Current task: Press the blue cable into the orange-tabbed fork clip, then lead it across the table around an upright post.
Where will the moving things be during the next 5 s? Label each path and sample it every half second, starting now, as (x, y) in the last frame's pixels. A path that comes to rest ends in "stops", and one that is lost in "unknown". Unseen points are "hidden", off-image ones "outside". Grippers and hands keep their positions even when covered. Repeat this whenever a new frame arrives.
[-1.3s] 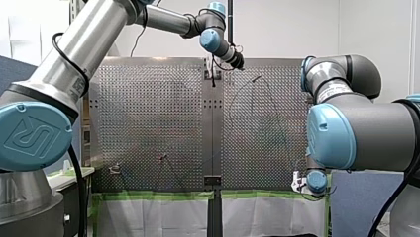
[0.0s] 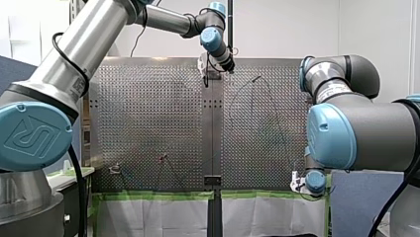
robot's left gripper: (231, 67) (235, 66) (236, 66) (234, 69) (227, 56) (223, 51) (223, 64) (221, 76) (218, 86) (215, 96) (210, 107)

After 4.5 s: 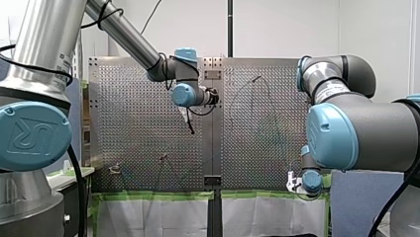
robot's left gripper: (215, 96) (210, 107) (204, 116) (198, 124) (184, 147) (186, 145) stops

